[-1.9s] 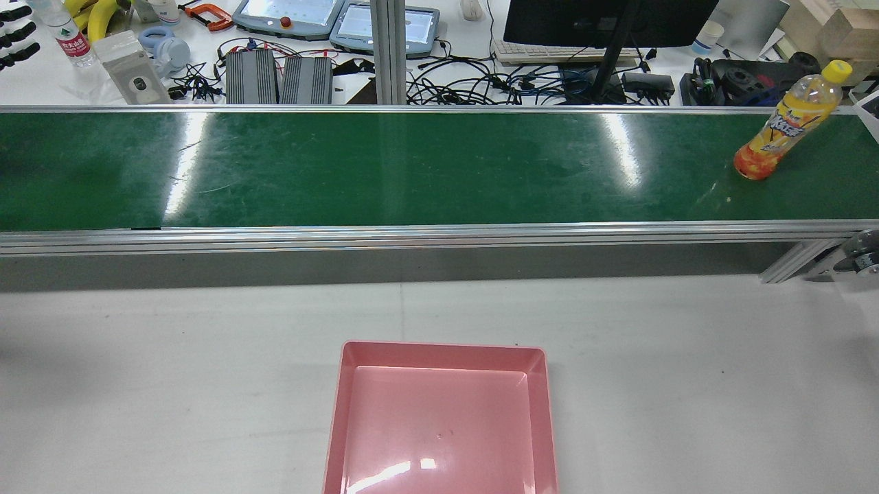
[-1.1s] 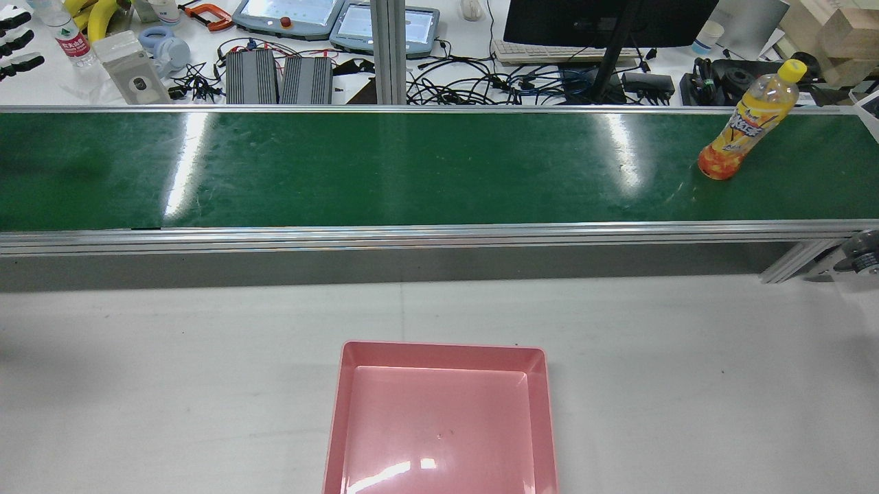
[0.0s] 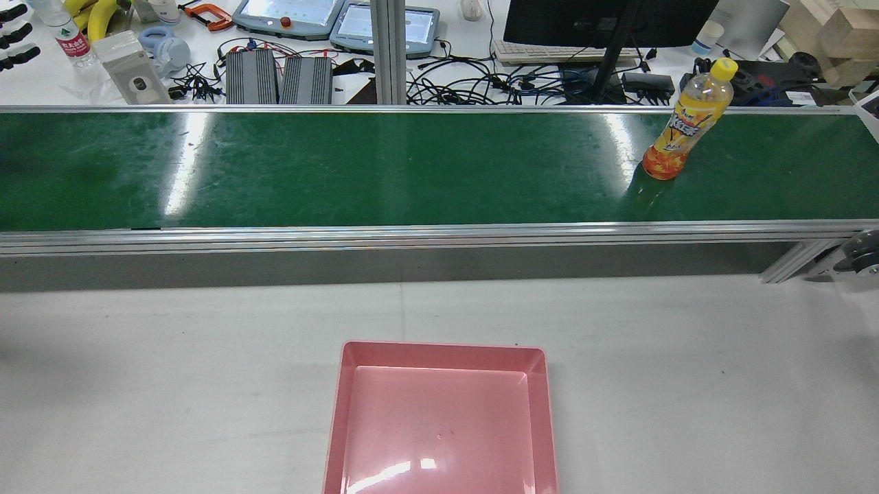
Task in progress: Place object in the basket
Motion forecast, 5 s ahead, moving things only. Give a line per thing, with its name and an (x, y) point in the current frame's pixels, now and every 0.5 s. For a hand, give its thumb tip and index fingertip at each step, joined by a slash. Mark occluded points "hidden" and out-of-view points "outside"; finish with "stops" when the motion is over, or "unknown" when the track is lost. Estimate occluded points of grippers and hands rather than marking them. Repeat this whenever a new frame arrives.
orange drink bottle with yellow cap: (688, 122) (661, 121) (632, 121) (605, 121) (576, 121) (548, 121) (519, 121) (491, 121) (461, 121) (432, 121) (404, 120)
left robot hand: (0, 88)/(40, 51) (0, 86)/(40, 47) (0, 84)/(39, 45) (0, 84)/(38, 44) (0, 85)/(41, 46) (0, 86)/(38, 50) (0, 85)/(36, 49) (0, 85)/(36, 48) (0, 85)/(38, 48) (0, 85)/(38, 48) (8, 90)/(57, 45)

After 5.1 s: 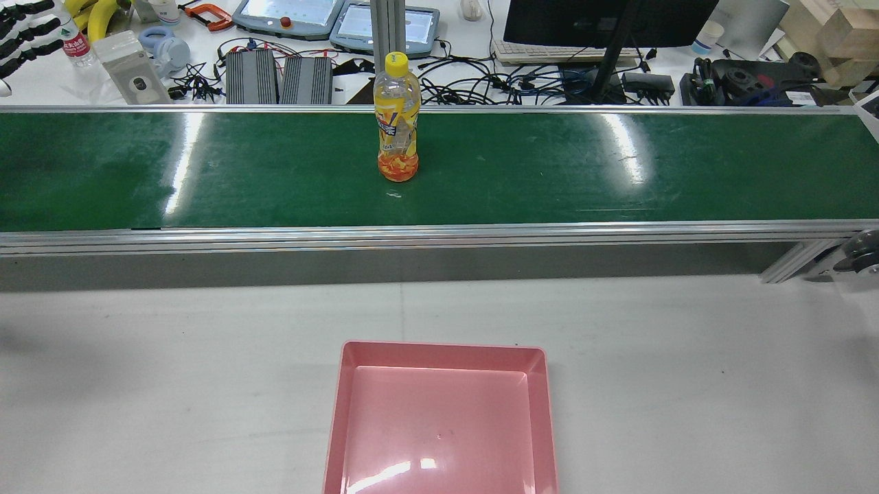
orange drink bottle with yellow cap: (397, 119) (367, 119) (337, 119) (306, 119) (275, 118) (253, 126) (268, 108) (341, 189) (413, 325) (446, 396) (427, 418)
left robot hand: (11, 92)/(63, 44) (109, 106)/(157, 60) (174, 115)/(219, 70) (221, 125)/(263, 73) (264, 136)/(304, 75) (283, 130)/(287, 104) (298, 114)/(306, 91) (372, 206)/(385, 178) (448, 359)/(467, 300) (477, 449)/(511, 363) (461, 475)/(545, 360)

